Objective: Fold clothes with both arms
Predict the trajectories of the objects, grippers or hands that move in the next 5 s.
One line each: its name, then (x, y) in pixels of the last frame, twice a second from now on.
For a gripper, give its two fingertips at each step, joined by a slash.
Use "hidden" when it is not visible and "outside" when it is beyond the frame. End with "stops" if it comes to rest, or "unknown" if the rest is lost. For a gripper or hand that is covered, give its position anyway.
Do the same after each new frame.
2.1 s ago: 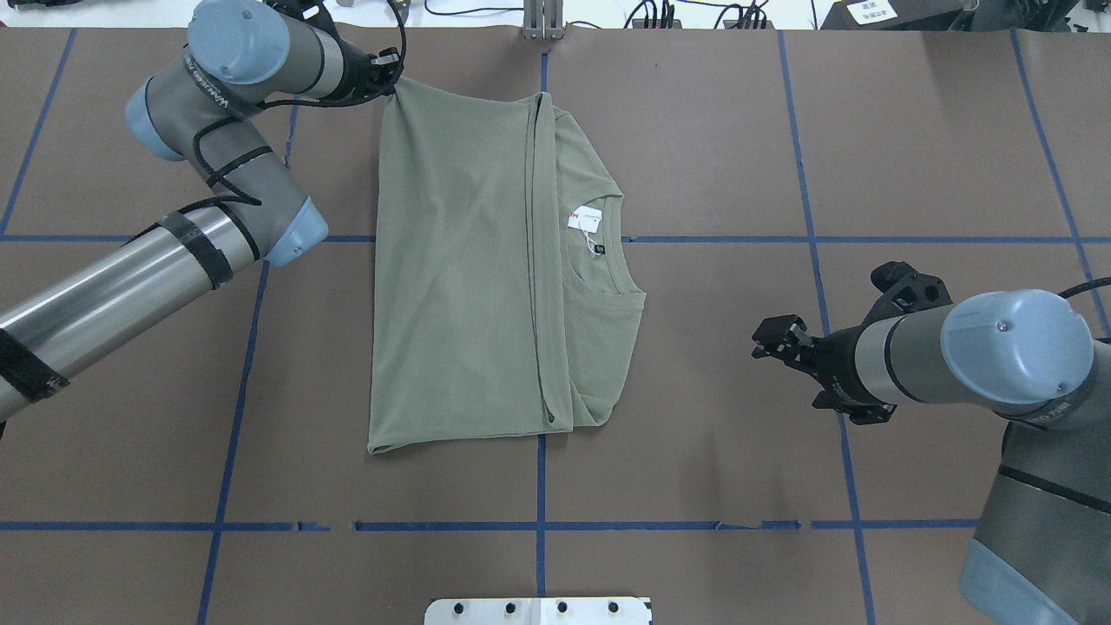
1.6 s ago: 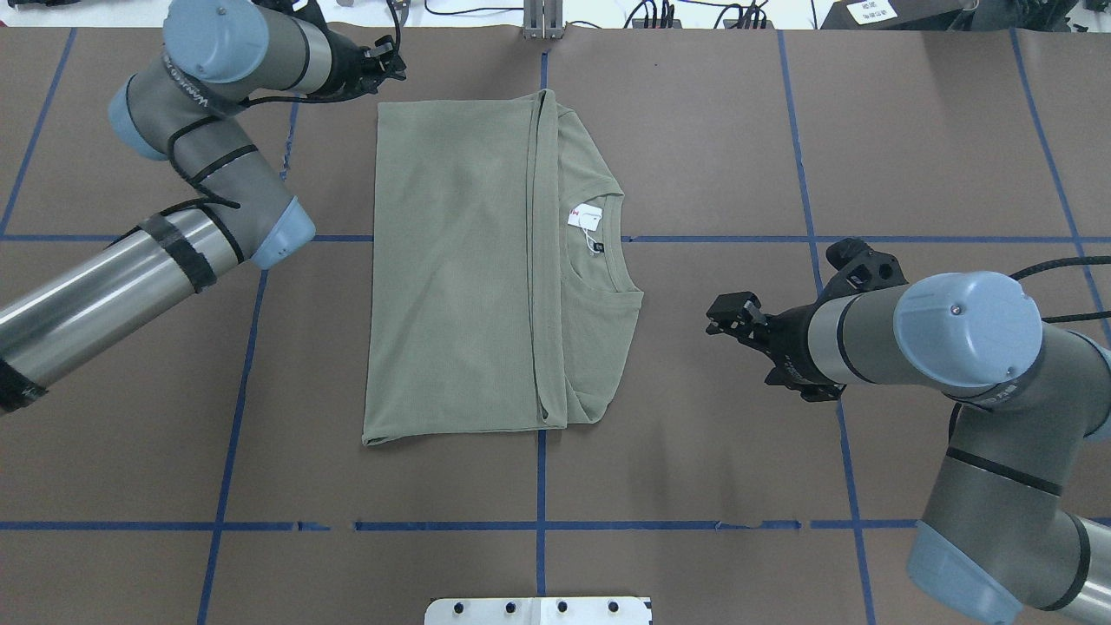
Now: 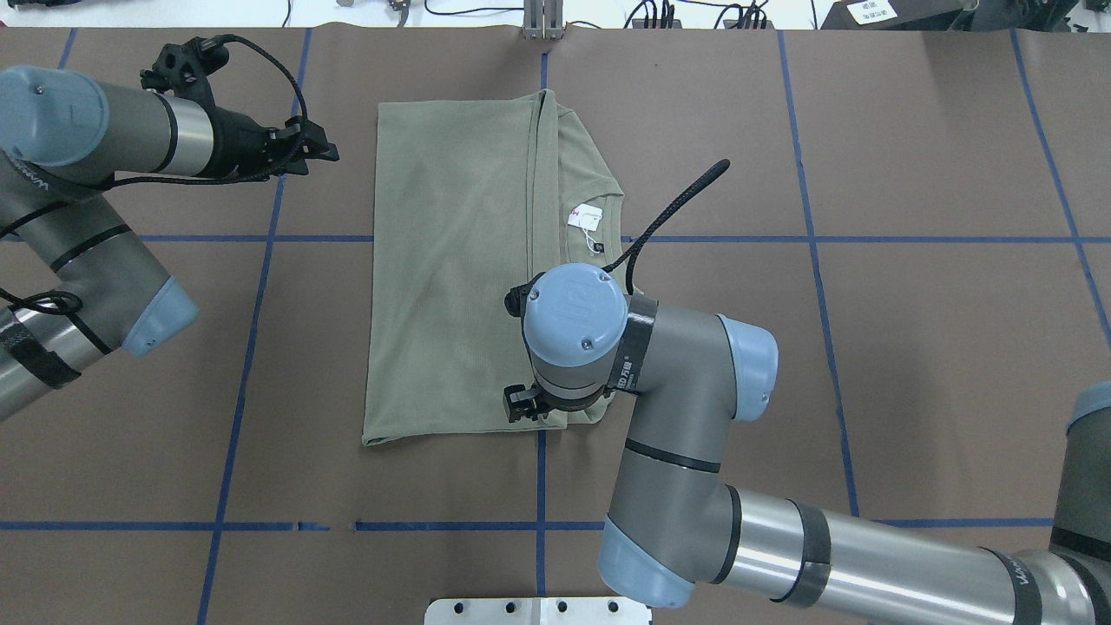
robot's right gripper: (534, 412)/(599, 392) (524, 411)/(586, 386) (537, 418)/(597, 391) (556, 414)/(615, 387) (659, 421)/(719, 390) (650, 409)/(711, 379) (577, 328)/(637, 304) (549, 297)/(607, 278) (601, 277)/(658, 259) (633, 259)/(691, 240) (587, 223)/(647, 208)

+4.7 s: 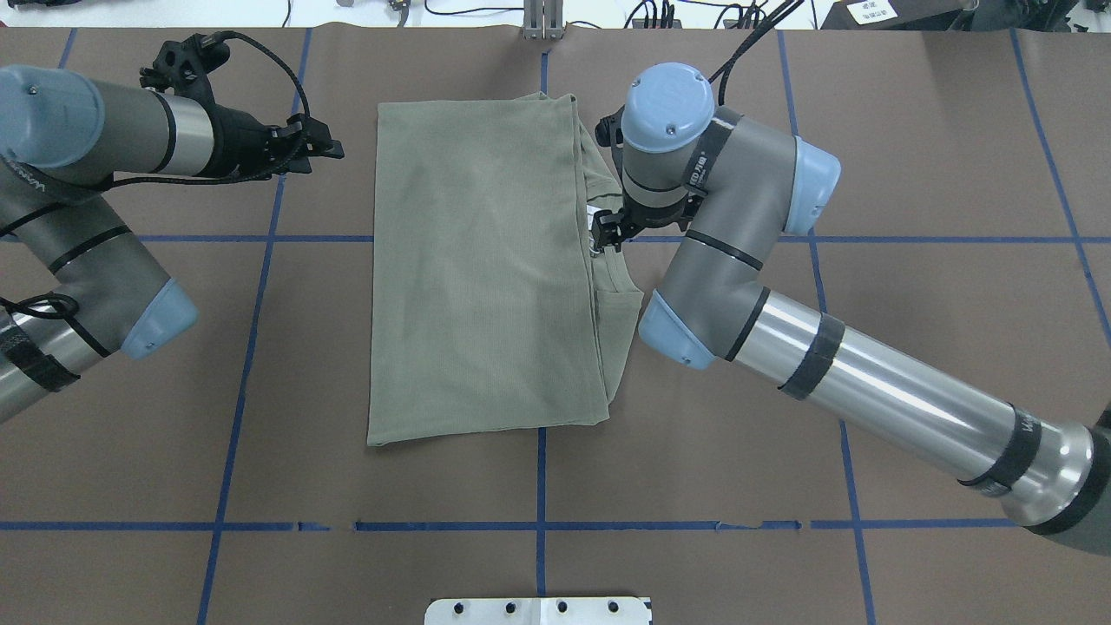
olive green T-shirt: (495, 269) (495, 269) (495, 269) (495, 269) (495, 269) (495, 269) (495, 269) (496, 272) (504, 284) (510, 296) (510, 300)
robot's left gripper: (312, 165)/(342, 151) (312, 164)/(343, 151) (313, 166)/(344, 151) (301, 170)/(350, 147) (303, 171)/(352, 147) (304, 170)/(353, 147) (304, 169)/(353, 146) (317, 176)/(364, 152) (359, 272)/(405, 238) (384, 350)/(433, 316) (369, 425)/(419, 393)
robot's right gripper: (619, 248)/(678, 228) (579, 228)/(640, 217) (577, 296)/(641, 307) (569, 358)/(628, 389) (573, 373)/(627, 410) (583, 382)/(617, 408) (596, 399)/(599, 401) (594, 398)/(596, 400) (610, 413)/(613, 415) (614, 436)/(617, 438) (615, 439)/(617, 441)

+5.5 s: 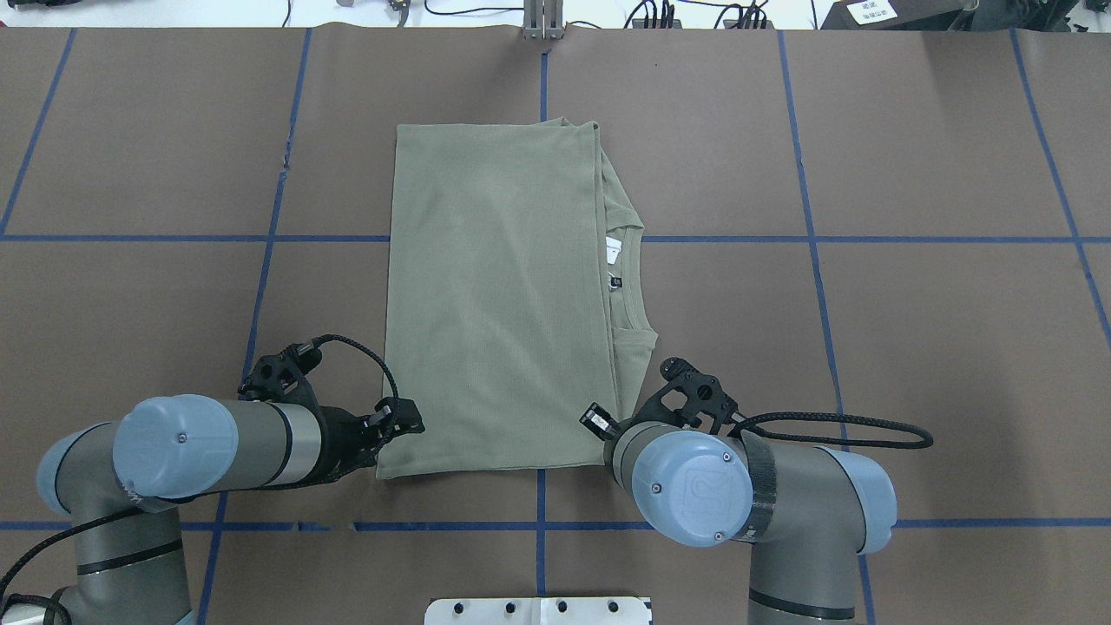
olive green T-shirt: (510, 300) (510, 300) (510, 300) (510, 300) (510, 300) (510, 300) (513, 303) (515, 306) (522, 312) (528, 309) (535, 305)
robot's left gripper: (375, 454)/(420, 424) (379, 465)/(422, 437) (376, 474)/(421, 444) (378, 474)/(417, 448) (384, 470)/(412, 452) (384, 469)/(405, 455) (384, 468)/(402, 457) (394, 464)/(395, 463) (410, 472)/(411, 471) (422, 485)/(423, 485) (433, 428)/(434, 427)
robot's right gripper: (615, 438)/(617, 440) (614, 439)/(616, 441) (613, 439)/(615, 441) (611, 439)/(613, 441) (610, 439)/(612, 441) (612, 437)/(614, 439) (618, 438)/(620, 440) (621, 438)/(623, 441) (631, 454)/(634, 456) (646, 503)/(649, 506) (654, 414)/(657, 416)

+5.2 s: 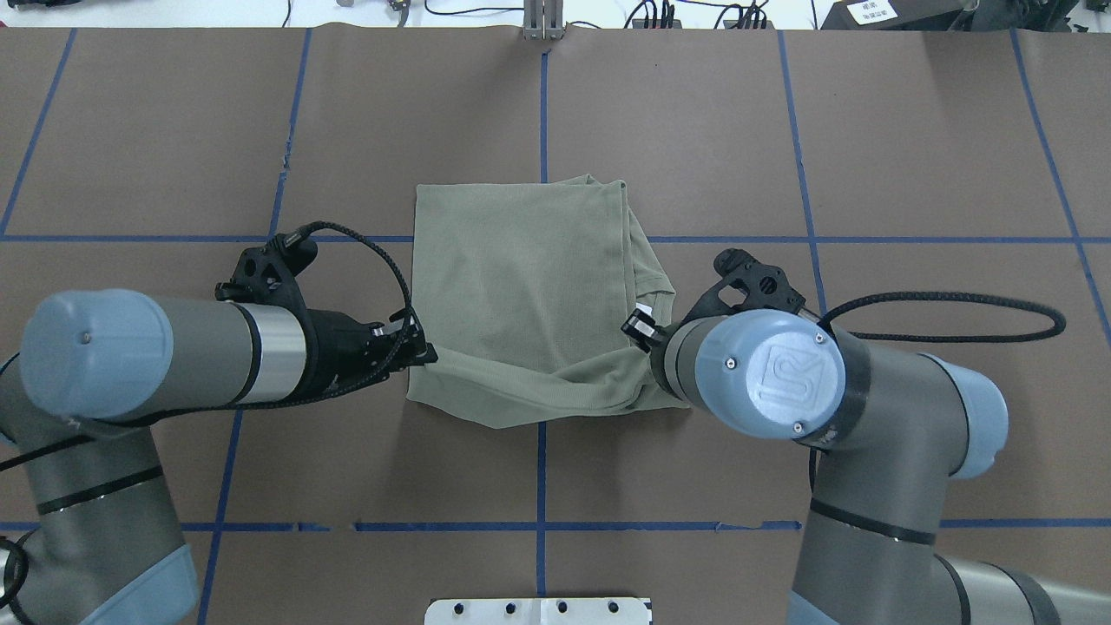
olive green T-shirt: (538, 304) (538, 282) (536, 272) stops
robot's left gripper: (430, 352)/(431, 351) (407, 242)/(408, 242) (410, 214)/(411, 213) (406, 188)/(409, 187) (367, 166)/(401, 154) (299, 135)/(335, 134) (128, 99)/(162, 110) outside outside outside outside
robot's right gripper: (656, 353)/(659, 355) (634, 243)/(636, 246) (619, 205)/(621, 207) (625, 189)/(629, 192) (649, 144)/(692, 167) (750, 119)/(806, 138) (927, 114)/(989, 116) (1070, 129)/outside outside outside outside

